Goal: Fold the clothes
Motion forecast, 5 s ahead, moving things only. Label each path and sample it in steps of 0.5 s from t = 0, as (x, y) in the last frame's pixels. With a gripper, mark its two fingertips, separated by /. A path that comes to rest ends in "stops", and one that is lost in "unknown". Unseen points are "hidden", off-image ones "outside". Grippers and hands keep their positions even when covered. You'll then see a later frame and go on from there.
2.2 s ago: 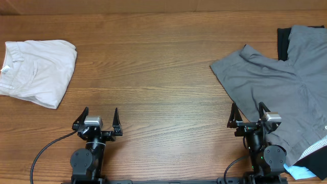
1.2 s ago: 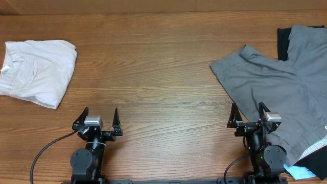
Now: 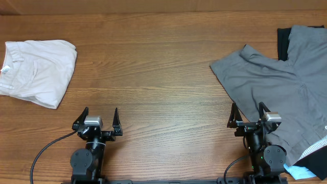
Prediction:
grey shorts: (285, 89) (285, 89) (285, 89) (285, 89) (285, 89) (261, 80) (228, 68) (228, 68) (228, 68) (227, 69) (180, 79)
black shirt with white logo: (311, 102) (311, 102) (311, 102) (311, 102) (311, 102) (302, 104) (290, 106) stops
robot's left gripper: (88, 108)/(116, 109) (89, 108)/(117, 109) (88, 112)/(115, 112) (90, 106)/(117, 102) (97, 109)/(122, 104) (97, 107)/(122, 102) (97, 104)/(122, 99) (116, 103)/(137, 97) (164, 103)/(182, 100) (190, 110)/(190, 110) (87, 67)/(98, 56)
robot's right gripper: (234, 104)/(260, 103) (234, 104)/(260, 103) (230, 101)/(255, 100) (222, 76)/(246, 78) (218, 83)/(234, 82) (216, 74)/(216, 74) (174, 34)/(196, 31) (244, 66)/(268, 77) (260, 80)/(281, 95) stops

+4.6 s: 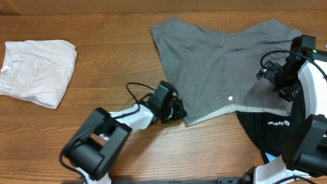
grey shorts: (226, 69) (169, 81) (169, 81) (169, 81) (169, 81) (165, 82) (157, 84) (151, 87) (149, 93) stops
robot's left gripper: (185, 113)/(185, 113) (76, 69)/(90, 53) (132, 109)/(150, 97) (158, 143)/(177, 131) (158, 143)/(172, 134) (162, 141)/(163, 141) (119, 130)/(119, 130) (107, 139)/(107, 139) (98, 146)/(98, 146) (94, 143)/(94, 142) (93, 142)/(94, 141)
robot's right gripper: (258, 79)/(279, 95) (258, 79)/(279, 94) (258, 80)/(279, 95) (258, 80)/(279, 95) (258, 80)/(279, 95) (258, 80)/(279, 95) (255, 81)/(276, 95) (223, 105)/(243, 115) (222, 103)/(240, 114) (197, 56)/(216, 57) (176, 53)/(191, 52)

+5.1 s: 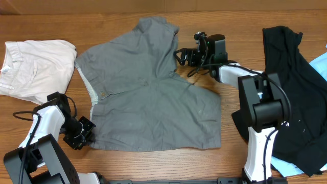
robot's right gripper: (174, 54)/(188, 53) (173, 54)/(177, 54) (189, 46)/(190, 46) (179, 51)/(188, 51) (172, 56)/(172, 56) (187, 49)/(191, 49) (202, 61)/(211, 63) (187, 60)/(204, 64) (188, 49)/(199, 66) (188, 42)/(194, 63) (188, 48)/(190, 68)

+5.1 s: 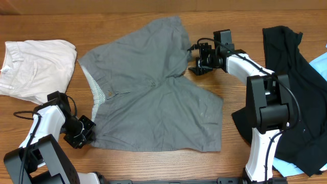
grey shorts: (151, 93) (151, 93) (151, 93) (151, 93) (151, 93) (151, 93) (151, 93) (156, 94) (162, 96) stops
robot's left gripper: (94, 140)/(94, 139) (94, 140)/(94, 140) (94, 140)/(94, 140) (94, 140)/(94, 140) (94, 141)/(94, 140) (94, 140)/(94, 140) (94, 141)/(94, 140) (94, 141)/(94, 140) (94, 140)/(95, 140) (88, 131)/(94, 125) (81, 135)/(96, 121)
robot's right gripper: (189, 51)/(190, 67) (190, 53)/(191, 61) (191, 51)/(192, 67) (192, 56)/(192, 64) (187, 56)/(188, 64) (184, 56)/(185, 64) (178, 61)/(178, 61) (206, 57)/(207, 57) (235, 71)/(238, 74) (239, 77)/(248, 83) (235, 84)/(250, 97)

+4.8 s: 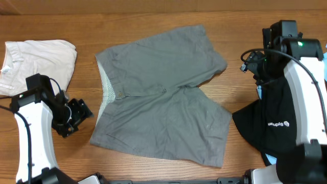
grey shorts: (162, 97) (162, 97) (162, 97) (162, 97) (162, 97) (161, 94) (160, 93) (160, 92) (161, 89) (160, 82) (159, 75)
robot's left gripper: (79, 128)/(93, 115) (90, 144)/(104, 130) (95, 144)/(108, 130) (95, 143)/(108, 130) (95, 144)/(108, 131) (95, 143)/(108, 129) (95, 145)/(109, 131) (101, 136)/(102, 135) (105, 129)/(105, 129) (103, 129)/(103, 129) (82, 80)/(82, 80)
robot's right gripper: (242, 71)/(258, 83) (222, 118)/(234, 132) (211, 156)/(222, 171) (211, 155)/(219, 171) (213, 161)/(218, 168) (218, 155)/(218, 155) (224, 134)/(224, 134) (225, 133)/(225, 133) (231, 120)/(231, 120) (250, 97)/(250, 97) (232, 35)/(232, 35)

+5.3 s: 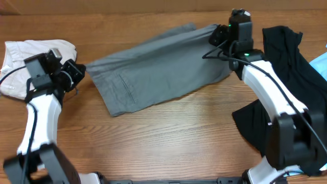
grey shorts: (158, 71) (163, 68) (163, 68) (163, 68) (163, 68) (166, 72) (156, 78) (151, 83) (149, 86) (148, 88) (154, 83)
robot's left gripper: (84, 67)/(84, 67) (88, 73)/(90, 70) (90, 66)/(96, 59) (89, 56)/(96, 49) (102, 50)/(105, 47) (109, 65)/(109, 65) (103, 82)/(103, 82) (92, 95)/(92, 95) (93, 114)/(97, 111) (93, 115)/(96, 112) (95, 108)/(96, 107)
robot's right gripper: (217, 31)/(218, 31) (213, 24)/(218, 26) (211, 54)/(231, 63) (210, 62)/(231, 71) (210, 63)/(231, 71) (211, 63)/(231, 72) (211, 64)/(231, 73) (211, 65)/(231, 73) (205, 66)/(225, 71) (197, 68)/(214, 71) (215, 75)/(215, 75)

